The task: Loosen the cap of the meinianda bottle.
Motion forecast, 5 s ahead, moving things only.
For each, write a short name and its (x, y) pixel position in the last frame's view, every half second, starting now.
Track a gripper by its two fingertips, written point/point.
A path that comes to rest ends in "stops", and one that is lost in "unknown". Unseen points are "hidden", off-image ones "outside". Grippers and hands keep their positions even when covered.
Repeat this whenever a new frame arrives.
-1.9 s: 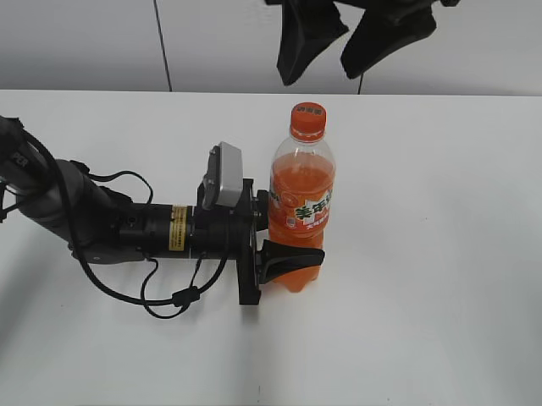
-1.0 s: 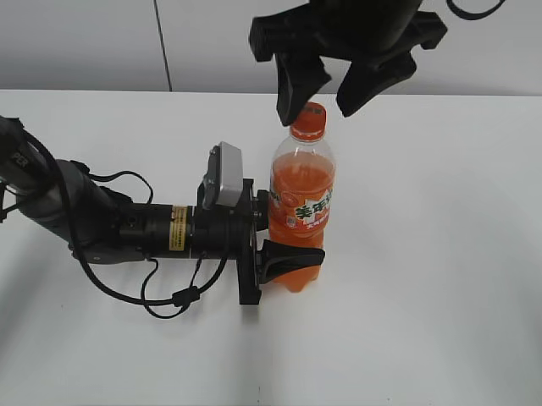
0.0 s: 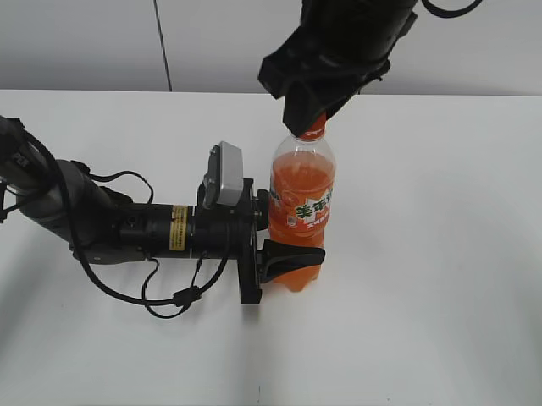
robot's right gripper: (301, 127)/(320, 114) (312, 133)/(306, 109) (323, 129)/(302, 109) (331, 122)/(305, 106) (322, 126)/(298, 107) (318, 135)/(291, 104) (317, 141)/(290, 99) (312, 112)/(302, 57) (294, 73)/(333, 50) (296, 94)/(346, 82) (290, 114)/(338, 108)

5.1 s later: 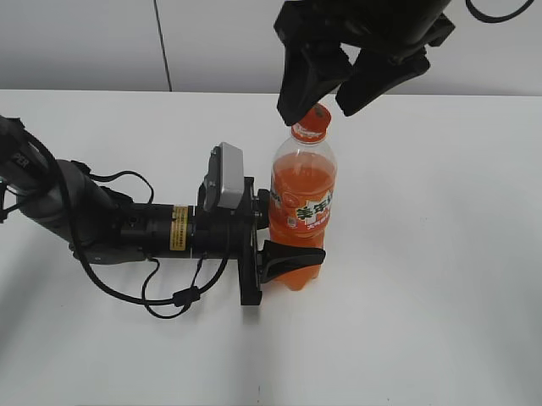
orange bottle cap: (313, 118) (313, 118) (313, 118) (313, 119) (312, 120) (310, 121) (311, 121) (321, 117) (312, 100) (318, 93) (336, 49)
robot's right gripper: (292, 115)/(339, 108) (290, 132)/(336, 123) (290, 132)/(335, 123) (287, 128)/(333, 119) (298, 123)/(321, 118) (304, 129)/(319, 116) (312, 134)/(312, 113) (330, 126)/(322, 103) (321, 115)/(307, 91) (333, 105)/(312, 82) (324, 47)/(335, 25)

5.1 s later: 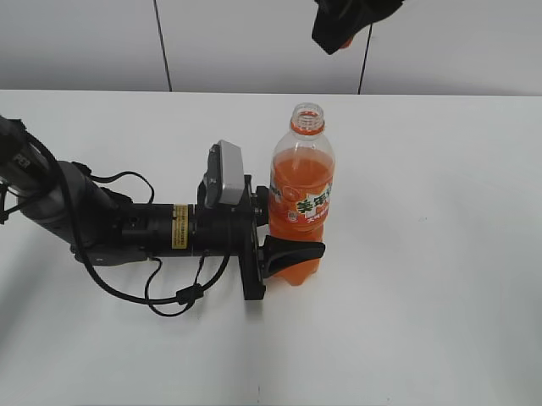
orange bottle cap: (340, 36) (471, 60) (473, 175) (456, 207) (441, 227) (436, 228) stops
robot's left gripper: (315, 219)/(321, 246) (314, 217)/(321, 242) (314, 216)/(321, 242) (314, 216)/(321, 242) (314, 216)/(321, 242) (314, 216)/(321, 242) (312, 214)/(322, 247) (318, 180)/(330, 214) (325, 123)/(339, 155) (320, 40)/(339, 57) outside
robot's right gripper: (334, 40)/(352, 24) (455, 60)/(479, 55) (459, 179)/(479, 177) (438, 227)/(456, 225) (429, 230)/(464, 226) (427, 230)/(466, 226) (428, 231)/(467, 227) (428, 231)/(467, 227) (428, 232)/(467, 227) (431, 214)/(471, 208) (457, 186)/(502, 180)

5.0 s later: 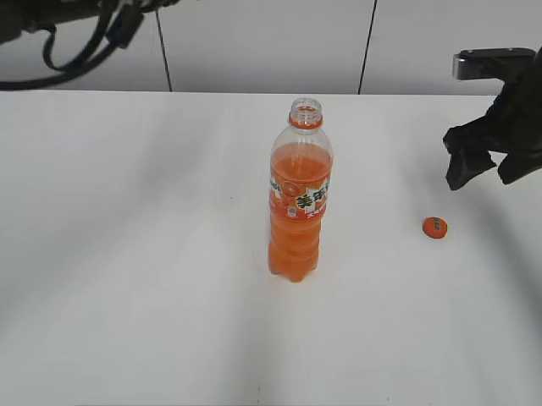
robot's left gripper: outside (20, 42)/(73, 38) outside/(16, 132) outside/(17, 114) outside outside stops
robot's right gripper: (457, 186)/(502, 180) (481, 178)/(529, 171) (518, 177)/outside (531, 169)/outside outside outside stops

